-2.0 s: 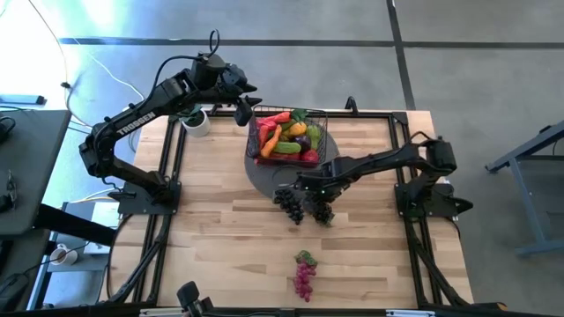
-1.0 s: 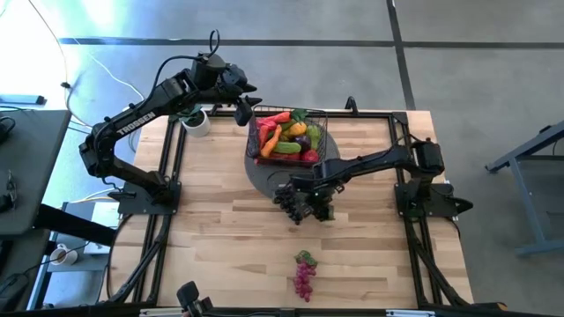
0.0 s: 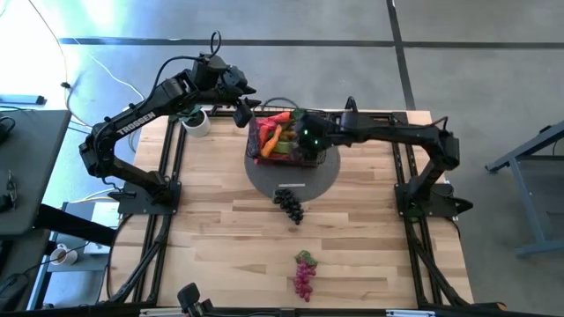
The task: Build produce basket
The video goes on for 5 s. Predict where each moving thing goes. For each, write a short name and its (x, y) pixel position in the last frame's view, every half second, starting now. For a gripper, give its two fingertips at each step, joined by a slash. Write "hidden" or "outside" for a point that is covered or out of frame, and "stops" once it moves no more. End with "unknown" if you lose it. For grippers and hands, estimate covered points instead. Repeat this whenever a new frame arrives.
black grape bunch with leaf: (309, 150) (309, 141) stops
black grape bunch: (289, 205) (289, 205) (289, 205) (289, 205) (289, 205) (289, 205) (289, 205) (289, 205) (289, 205) (289, 203) (287, 194)
robot's left gripper: (255, 92)/(260, 102) (255, 92)/(260, 102) (254, 94)/(259, 104) (254, 112)/(256, 123) (257, 146)/(257, 157) (270, 171)/(266, 182) (283, 177)/(276, 191) (292, 195)/(283, 208) (294, 198)/(285, 211) (290, 199)/(285, 209) (288, 191)/(286, 195)
robot's right gripper: (302, 146)/(303, 146) (309, 138)/(310, 138) (307, 130)/(315, 128) (305, 127)/(314, 125) (318, 119)/(328, 117) (321, 122)/(332, 120) stops

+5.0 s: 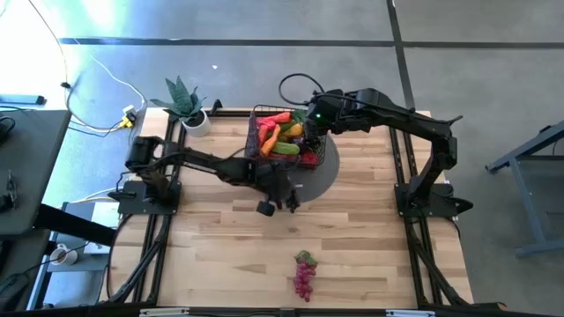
black grape bunch: (287, 194) (290, 161) (293, 153) (297, 145) (299, 143) (300, 146) stops
robot's left gripper: (288, 191)/(286, 195) (289, 159)/(288, 164) (292, 141)/(290, 146) (295, 133)/(293, 137) (299, 132)/(295, 142) (292, 124)/(290, 134) (279, 124)/(279, 136) (264, 142)/(264, 155) (252, 150)/(251, 164) (249, 152)/(249, 166) (246, 153)/(245, 167)
robot's right gripper: (320, 125)/(331, 123) (323, 120)/(334, 117) (324, 119)/(335, 116) (324, 120)/(334, 117) (322, 124)/(333, 120) (323, 128)/(333, 123) (316, 155)/(326, 150) (317, 191)/(328, 186) (317, 228)/(332, 223) (307, 258)/(323, 255) (299, 272)/(315, 270)

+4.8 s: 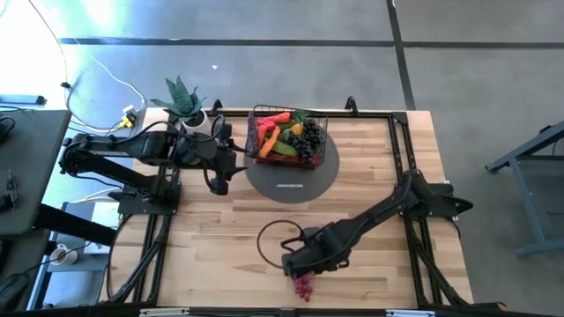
red grape bunch: (304, 276) (304, 276) (304, 278) (298, 268) (297, 238) (295, 196) (301, 157) (304, 141) (305, 130) (305, 125) (303, 124)
robot's left gripper: (248, 152)/(247, 166) (244, 154)/(243, 168) (242, 156)/(240, 169) (241, 156)/(239, 170) (241, 156)/(239, 169) (239, 147)/(239, 160) (239, 143)/(238, 156) (239, 143)/(239, 156) (238, 134)/(239, 147) stops
robot's right gripper: (301, 269)/(318, 267) (295, 275)/(311, 274) (297, 279)/(312, 278) (299, 272)/(300, 272) (297, 242)/(297, 242) (293, 198)/(293, 198) (299, 151)/(299, 151) (308, 122)/(308, 122) (306, 120)/(306, 120) (306, 121)/(307, 117) (309, 122)/(313, 113)

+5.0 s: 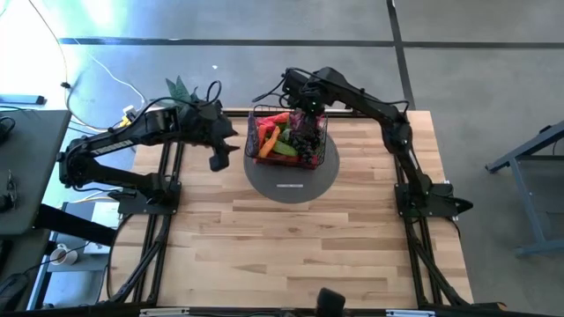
robot's left gripper: (237, 135)/(239, 147) (234, 142)/(235, 154) (228, 157)/(227, 169) (213, 167)/(210, 179) (216, 173)/(213, 184) (224, 177)/(223, 187) stops
robot's right gripper: (309, 122)/(313, 113) (303, 127)/(307, 118) (282, 141)/(288, 132) (272, 151)/(279, 143) (274, 145)/(281, 136) (330, 107)/(338, 96) (381, 106)/(388, 95) (378, 135)/(383, 126) (357, 162)/(360, 155) (355, 171)/(357, 164) (355, 171)/(356, 165)

